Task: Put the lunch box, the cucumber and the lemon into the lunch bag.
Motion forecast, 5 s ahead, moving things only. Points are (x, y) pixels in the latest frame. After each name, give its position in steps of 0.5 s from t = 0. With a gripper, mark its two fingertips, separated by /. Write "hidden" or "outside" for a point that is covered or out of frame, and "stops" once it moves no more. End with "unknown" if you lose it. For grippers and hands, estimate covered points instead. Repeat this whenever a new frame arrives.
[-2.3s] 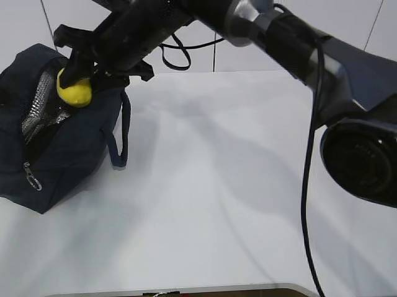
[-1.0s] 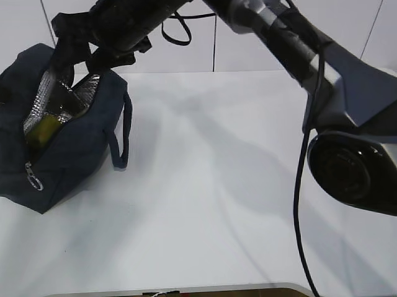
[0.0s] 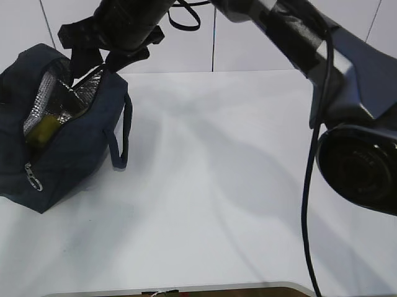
yellow lemon: (43, 131) (43, 131) (43, 131) (43, 131) (43, 131) (43, 131) (43, 131) (44, 131) (44, 131) (45, 131) (58, 133)
navy lunch bag: (55, 129) (55, 129) (55, 129) (55, 129) (55, 129) (55, 129) (55, 129) (55, 129) (55, 129) (55, 129) (65, 133)
pale green lunch box: hidden hidden hidden hidden hidden hidden hidden hidden hidden (75, 133) (87, 139)
robot's left gripper: (7, 99)/(7, 99) (7, 100)/(7, 100) (7, 100)/(7, 100) (7, 100)/(7, 100) (7, 100)/(7, 100) (7, 100)/(7, 100) (7, 99)/(7, 99) (7, 99)/(7, 99) (7, 99)/(7, 99) (8, 98)/(8, 98) (29, 98)/(29, 98)
robot's right gripper: (80, 72)/(111, 68) (109, 79)/(140, 73) (125, 97)/(154, 88) (104, 88)/(135, 84) (118, 77)/(142, 86) (110, 98)/(131, 107) (108, 91)/(128, 101) (106, 104)/(125, 114) (104, 104)/(123, 115) (110, 107)/(117, 111) (116, 123)/(116, 124)

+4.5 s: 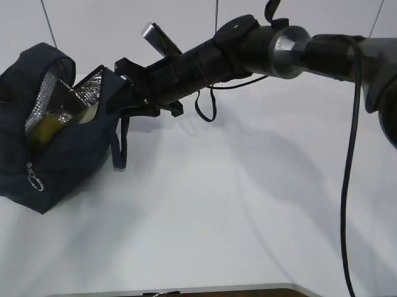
yellow lemon: (44, 131) (57, 133) (85, 140) (137, 133) hidden hidden hidden hidden hidden hidden hidden
navy lunch bag: (55, 129) (65, 133) (89, 139) (144, 129) (179, 125) (191, 130) (197, 132) stops
pale green lunch box: (74, 133) (86, 139) (109, 141) (155, 136) (182, 134) (192, 136) hidden hidden hidden hidden hidden
robot's left gripper: (8, 98)/(8, 98) (27, 98)/(27, 98) (65, 94)/(65, 94) (111, 88)/(111, 88) (162, 87)/(162, 87) (162, 92)/(167, 86) (153, 94)/(162, 81) (152, 94)/(161, 81) (141, 67)/(151, 55) (105, 63)/(119, 54) (50, 27)/(68, 25)
robot's right gripper: (109, 107)/(117, 112) (114, 121)/(115, 121) (146, 118)/(147, 118) (204, 83)/(205, 83) (219, 77)/(220, 77) (213, 73)/(220, 71) (201, 73)/(218, 68) (200, 65)/(218, 60) (205, 33)/(224, 28) outside outside

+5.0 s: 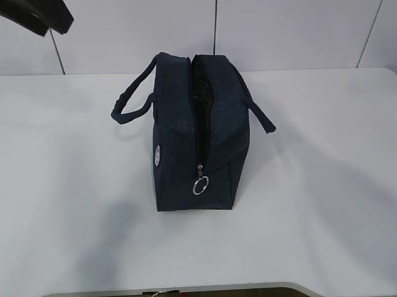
robot's left gripper: (50, 27)/(68, 25) outside/(1, 27) outside outside stops
robot's right gripper: outside (314, 21)/(341, 13) (305, 86)/(329, 78) (281, 112)/(298, 104) (270, 148)/(285, 139) (258, 171)/(273, 164) (240, 165)/(255, 159) (212, 197)/(224, 187) (200, 219)/(211, 207) (195, 218)/(212, 203) (192, 208)/(210, 195)

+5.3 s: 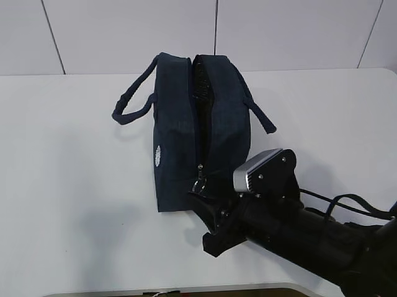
robot's left gripper: outside outside outside outside outside outside outside outside outside outside/(8, 206) (59, 192)/(75, 203)
robot's right gripper: (191, 201)/(210, 188) (185, 200)/(203, 186) (181, 201)/(199, 186) (186, 196)/(200, 185) (195, 192)/(203, 187) (199, 192)/(201, 190) (201, 197)/(201, 197) (199, 190)/(199, 190) (206, 174)/(206, 174) (213, 171)/(214, 170) (211, 152)/(211, 152)

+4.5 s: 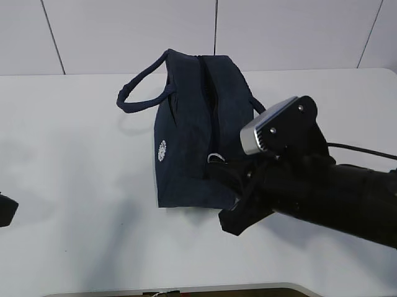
navy lunch bag: (202, 131) (202, 130) (203, 129) (203, 128) (203, 128) (204, 129) (204, 131) (202, 135) (198, 140) (193, 144) (188, 149)
robot's left gripper: outside/(11, 205) (63, 192)/(78, 203) (128, 190)/(143, 202) (149, 169)/(169, 183) (159, 162)/(182, 177) (177, 154)/(200, 167) (190, 167)/(191, 167) (190, 179)/(191, 179) (187, 184)/(187, 184) (184, 194)/(185, 195) (182, 202)/(183, 203)
robot's right gripper: (213, 169)/(213, 169) (211, 152)/(211, 152) (212, 129)/(212, 129) (218, 110)/(218, 110) (220, 106)/(221, 106) (221, 108)/(221, 108) (222, 97)/(222, 97) (215, 77)/(215, 77) (196, 60)/(197, 60) (181, 54)/(181, 53) (175, 49)/(175, 49)

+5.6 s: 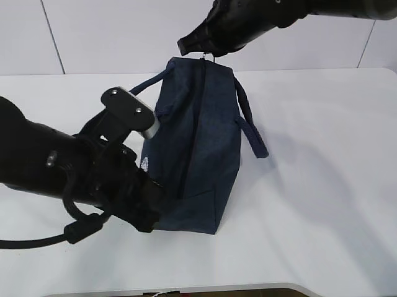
navy lunch bag: (191, 146) (183, 147) (183, 146) (182, 146) (182, 146) (182, 146) (178, 146) (174, 148) (170, 150) (167, 154) (166, 158)
robot's left gripper: (163, 194)/(164, 195) (143, 187)/(145, 188) (134, 179)/(154, 190) (92, 107)/(115, 109) (122, 73)/(143, 71) (143, 92)/(162, 90) (152, 97)/(159, 96) (153, 106)/(154, 106) (146, 111)/(146, 111) (146, 107)/(146, 107) (141, 113)/(141, 113)
robot's right gripper: (210, 47)/(210, 47) (209, 53)/(210, 53) (210, 54)/(210, 54) (210, 54)/(210, 54) (210, 54)/(210, 54) (210, 54)/(210, 54) (210, 54)/(210, 54) (203, 50)/(204, 50) (201, 58)/(201, 58) (217, 70)/(217, 70) (214, 81)/(214, 82)

